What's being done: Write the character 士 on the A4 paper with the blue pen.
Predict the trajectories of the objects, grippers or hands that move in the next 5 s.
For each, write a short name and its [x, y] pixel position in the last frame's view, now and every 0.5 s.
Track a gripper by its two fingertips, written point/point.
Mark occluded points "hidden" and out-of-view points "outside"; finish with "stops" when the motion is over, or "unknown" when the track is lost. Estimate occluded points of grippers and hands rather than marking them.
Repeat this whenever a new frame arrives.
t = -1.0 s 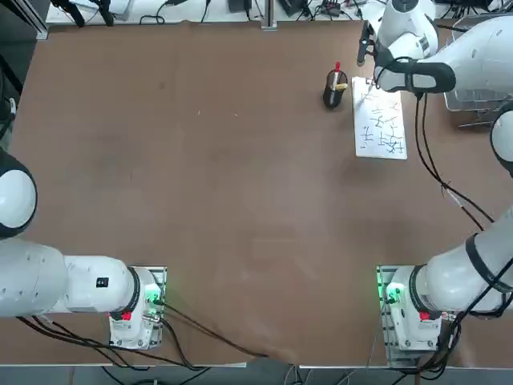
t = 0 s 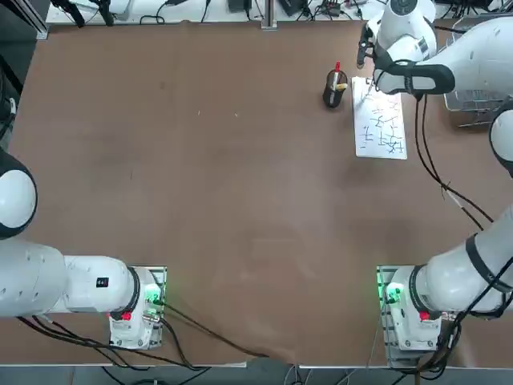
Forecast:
blue pen: [372, 84] [371, 86] [371, 87] [370, 88] [370, 91] [370, 91] [376, 71] [382, 50] [375, 43] [363, 49] [350, 60]
right gripper: [371, 81]/[376, 83] [371, 82]/[376, 83] [371, 83]/[376, 84] [370, 84]/[375, 86] [370, 86]/[374, 87] [370, 86]/[374, 87] [375, 67]/[379, 69] [380, 48]/[384, 50] [373, 41]/[377, 43] [361, 48]/[365, 49] [348, 58]/[353, 59]

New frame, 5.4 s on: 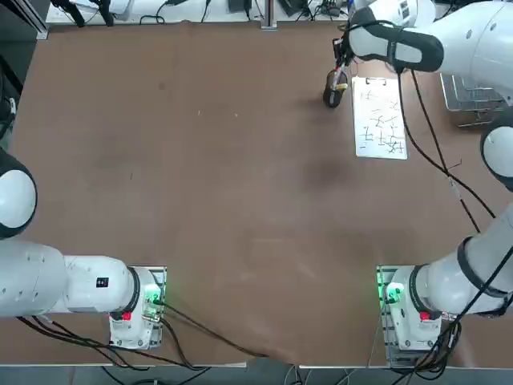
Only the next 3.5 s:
blue pen: [341, 67] [337, 73] [337, 78] [336, 83] [336, 87] stops
right gripper: [338, 65]/[344, 67] [335, 70]/[341, 71] [334, 75]/[339, 76] [333, 80]/[338, 82] [329, 79]/[341, 83] [342, 56]/[355, 56] [366, 30]/[384, 30] [398, 15]/[423, 18]

